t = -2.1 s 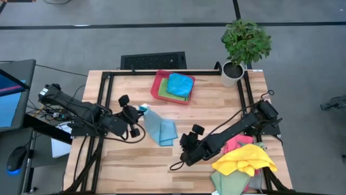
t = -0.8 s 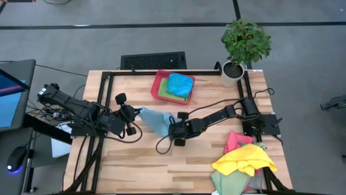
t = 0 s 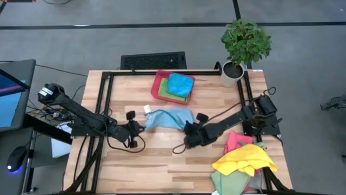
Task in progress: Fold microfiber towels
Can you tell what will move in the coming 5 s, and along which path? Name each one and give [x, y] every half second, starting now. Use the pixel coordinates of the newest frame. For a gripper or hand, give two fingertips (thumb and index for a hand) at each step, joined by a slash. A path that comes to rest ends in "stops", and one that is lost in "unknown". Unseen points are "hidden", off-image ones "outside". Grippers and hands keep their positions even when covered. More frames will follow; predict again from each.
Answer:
light blue microfiber towel: [170, 119] [176, 125] [183, 130] [183, 130] [184, 130] [186, 131] [187, 132] [190, 134] [179, 142] [173, 146] [171, 147]
robot's left gripper: [146, 129]/[146, 130] [140, 136]/[141, 142] [146, 123]/[148, 129] [161, 112]/[161, 120] [165, 115]/[165, 122] [167, 119]/[167, 120] [167, 127]/[167, 127] [166, 139]/[166, 139] [157, 162]/[157, 162] [146, 166]/[145, 171] [144, 159]/[143, 166]
robot's right gripper: [190, 126]/[190, 126] [199, 136]/[200, 135] [207, 145]/[208, 141] [206, 145]/[209, 139] [206, 144]/[209, 138] [205, 142]/[207, 137] [202, 129]/[205, 126] [197, 126]/[199, 123] [195, 127]/[197, 123] [193, 136]/[195, 132] [193, 139]/[195, 134]

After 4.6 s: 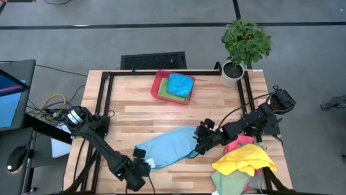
light blue microfiber towel: [172, 146] [171, 147] [170, 148] [170, 148] [173, 146] [185, 137] stops
robot's left gripper: [144, 166]/[142, 173] [147, 164]/[145, 171] [146, 165]/[145, 172] [142, 166]/[142, 172] [144, 166]/[144, 173] [147, 159]/[147, 166] [157, 155]/[156, 161] [157, 156]/[157, 162] [159, 154]/[158, 161] [159, 155]/[159, 161] [160, 156]/[161, 163]
robot's right gripper: [193, 137]/[195, 133] [193, 139]/[195, 134] [193, 141]/[195, 135] [184, 146]/[185, 140] [187, 139]/[188, 134] [194, 130]/[196, 124] [179, 155]/[178, 149] [170, 167]/[169, 161] [170, 163]/[169, 158] [170, 159]/[170, 159] [163, 154]/[163, 154]

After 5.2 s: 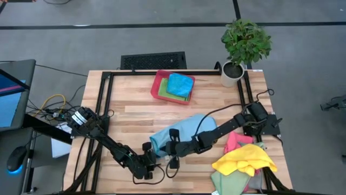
robot's left gripper: [160, 158]/[160, 164] [160, 158]/[160, 164] [161, 159]/[161, 165] [155, 161]/[155, 163] [153, 154]/[153, 154] [152, 146]/[152, 151] [155, 141]/[154, 148] [156, 139]/[155, 144] [153, 138]/[153, 138] [149, 136]/[149, 136] [147, 134]/[147, 135]
robot's right gripper: [160, 149]/[160, 149] [159, 153]/[159, 153] [160, 156]/[160, 156] stops

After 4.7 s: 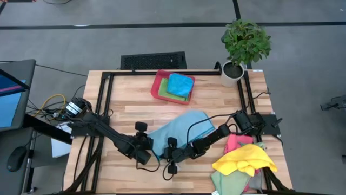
light blue microfiber towel: [181, 134] [181, 134] [181, 135] [181, 136] [182, 142] [181, 145] [181, 146] stops
human hand: outside outside outside outside outside outside outside [334, 132]/[336, 137] [304, 94]/[306, 98] [284, 71]/[286, 75] [265, 27]/[265, 31]
robot's left gripper: [146, 135]/[146, 135] [145, 136]/[145, 138] [151, 135]/[151, 139] [157, 142]/[157, 143] [158, 149]/[158, 149] [157, 157]/[157, 157] [161, 160]/[161, 160] [165, 146]/[165, 146] [164, 144]/[164, 144] [162, 147]/[162, 147] [152, 160]/[151, 163]
robot's right gripper: [161, 158]/[161, 158] [161, 159]/[161, 158] [161, 160]/[161, 159] [164, 165]/[164, 164] [168, 175]/[168, 173] [175, 183]/[174, 176] [192, 152]/[193, 146] [203, 133]/[206, 128] [205, 135]/[207, 131] [188, 149]/[188, 144] [174, 178]/[172, 171]

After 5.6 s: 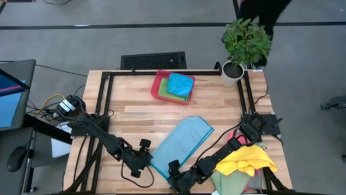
light blue microfiber towel: [180, 148] [180, 148] [181, 149] [181, 150] [185, 145] [187, 143] [189, 141] stops
robot's left gripper: [153, 158]/[151, 164] [152, 159]/[151, 165] [153, 158]/[151, 164] [160, 155]/[159, 161] [164, 151]/[163, 157] [165, 151]/[163, 156] [165, 151]/[163, 156] [165, 152]/[163, 158] [167, 153]/[166, 159] [171, 153]/[170, 159] [170, 149]/[170, 154]
robot's right gripper: [170, 189]/[167, 180] [171, 184]/[169, 176] [171, 177]/[171, 177] [175, 184]/[174, 184] [179, 169]/[179, 169] [189, 155]/[189, 155] [195, 150]/[195, 150] [197, 150]/[198, 149] [196, 150]/[199, 146] [191, 139]/[194, 135] [192, 132]/[194, 127]

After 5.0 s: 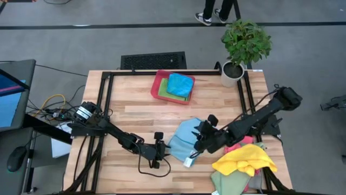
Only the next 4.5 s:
robot's right gripper: [192, 132]/[194, 127] [180, 141]/[181, 136] [175, 136]/[176, 131] [175, 136]/[176, 132] [175, 137]/[175, 133] [177, 135]/[177, 134] [180, 132]/[181, 127] [184, 146]/[186, 140] [188, 147]/[189, 142] [197, 147]/[199, 143]

